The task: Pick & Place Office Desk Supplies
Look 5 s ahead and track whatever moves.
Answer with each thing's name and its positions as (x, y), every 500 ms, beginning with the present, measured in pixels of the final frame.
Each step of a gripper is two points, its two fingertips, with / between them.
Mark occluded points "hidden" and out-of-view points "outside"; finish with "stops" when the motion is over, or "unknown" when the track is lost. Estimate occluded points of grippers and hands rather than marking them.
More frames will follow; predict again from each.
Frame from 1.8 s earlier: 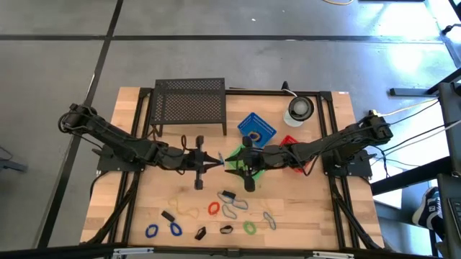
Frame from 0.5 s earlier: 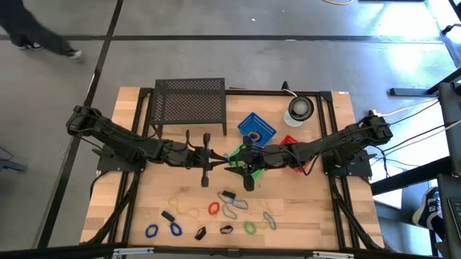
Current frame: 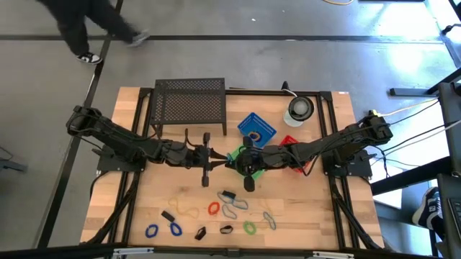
light blue elastic band: (230, 158) hidden hidden hidden hidden hidden hidden (240, 168) stops
robot's left gripper: (231, 160)/(231, 161) (225, 160)/(225, 166) (222, 160)/(223, 167) (222, 162)/(222, 168) (221, 162)/(222, 169) (220, 162)/(221, 169) (220, 162)/(221, 169) (220, 162)/(221, 168) (220, 161)/(221, 167) (214, 162)/(215, 168) (215, 164)/(216, 170)
robot's right gripper: (225, 166)/(225, 165) (235, 153)/(236, 153) (242, 162)/(242, 162) (242, 166)/(242, 165) (241, 169)/(243, 165) (241, 178)/(243, 173) (238, 180)/(237, 174) (248, 173)/(249, 168) (263, 196)/(266, 192) (272, 217)/(276, 213) (271, 222)/(275, 218)

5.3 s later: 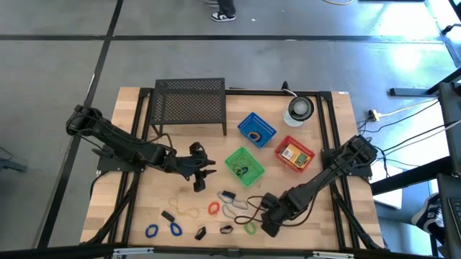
robot's right gripper: (273, 218)/(276, 215) (275, 216)/(275, 215) (264, 201)/(264, 201) (251, 168)/(251, 168) (243, 164)/(243, 164) (241, 157)/(241, 157) (241, 162)/(241, 162) (240, 165)/(242, 164) (244, 169)/(248, 164) (245, 167)/(250, 163) (248, 169)/(253, 165)

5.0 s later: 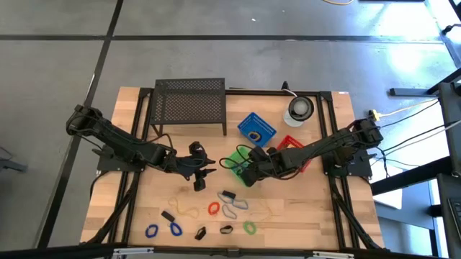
yellow rubber band: (262, 212) hidden hidden hidden hidden hidden hidden (246, 165) (242, 168) (240, 172) hidden
robot's right gripper: (248, 168)/(253, 164) (257, 199)/(260, 193) (262, 209)/(266, 204) (261, 208)/(265, 198) (263, 204)/(264, 200) (262, 201)/(262, 201) (252, 177)/(252, 177) (246, 162)/(246, 162) (242, 164)/(242, 164) (240, 172)/(240, 172) (244, 169)/(244, 169)

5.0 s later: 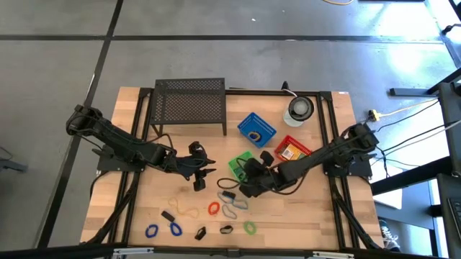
red coiled ring: (214, 208) (214, 208) (214, 208) (214, 208) (214, 208) (214, 208) (214, 208) (214, 208) (214, 208) (214, 207) (215, 194)
robot's left gripper: (215, 163)/(216, 169) (215, 163)/(216, 169) (215, 163)/(216, 169) (215, 163)/(216, 169) (215, 163)/(216, 169) (215, 163)/(216, 169) (215, 163)/(216, 169) (218, 172)/(218, 178) (215, 195)/(214, 204) (215, 198)/(213, 207) (212, 201)/(212, 203)
robot's right gripper: (244, 169)/(244, 169) (246, 165)/(248, 162) (245, 171)/(250, 164) (251, 173)/(255, 166) (260, 196)/(263, 190) (261, 186)/(264, 181) (268, 181)/(270, 177) (262, 174)/(264, 169) (259, 167)/(261, 163) stops

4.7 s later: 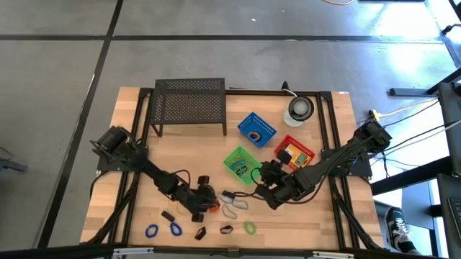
red coiled ring: (214, 206) (216, 185) (218, 165) (223, 164) (224, 174) (223, 178) (221, 178) (220, 178) (221, 178) (224, 172) (238, 145)
robot's left gripper: (214, 197)/(213, 204) (215, 199)/(214, 200) (217, 155)/(218, 156) (226, 161)/(226, 163) (225, 172)/(225, 174) (224, 175)/(224, 177) (223, 172)/(223, 173) (222, 173)/(222, 175) (220, 173)/(220, 175) (220, 170)/(221, 172) (214, 157)/(218, 165)
robot's right gripper: (258, 167)/(261, 163) (258, 167)/(261, 163) (251, 161)/(254, 157) (227, 181)/(228, 176) (224, 186)/(225, 181) (221, 185)/(222, 179) (219, 183)/(220, 178) (218, 181)/(219, 176) (217, 181)/(218, 176) (218, 176)/(218, 176) (232, 153)/(233, 152)

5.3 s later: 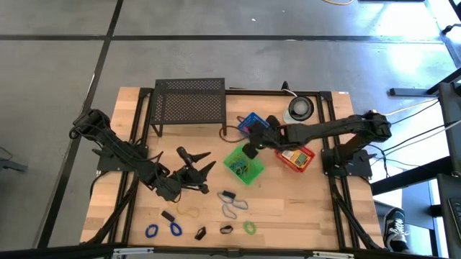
yellow rubber band: (183, 209) (183, 209) (183, 209) (183, 209) (183, 209) (183, 209) (183, 209) (189, 205) (200, 198) (216, 190) (228, 184)
robot's left gripper: (211, 153)/(216, 161) (211, 153)/(215, 161) (211, 153)/(215, 161) (216, 160)/(220, 169) (213, 186)/(213, 194) (181, 207)/(180, 216) (180, 208)/(177, 214) (179, 207)/(179, 207) (205, 186)/(205, 186) (219, 163)/(219, 163) (229, 182)/(229, 182)
robot's right gripper: (250, 134)/(250, 134) (255, 131)/(256, 131) (254, 134)/(257, 131) (256, 140)/(261, 134) (255, 150)/(259, 145) (254, 153)/(258, 147) (253, 153)/(258, 147) (253, 153)/(258, 147) (252, 152)/(257, 147) (241, 160)/(246, 154) (228, 181)/(229, 173)

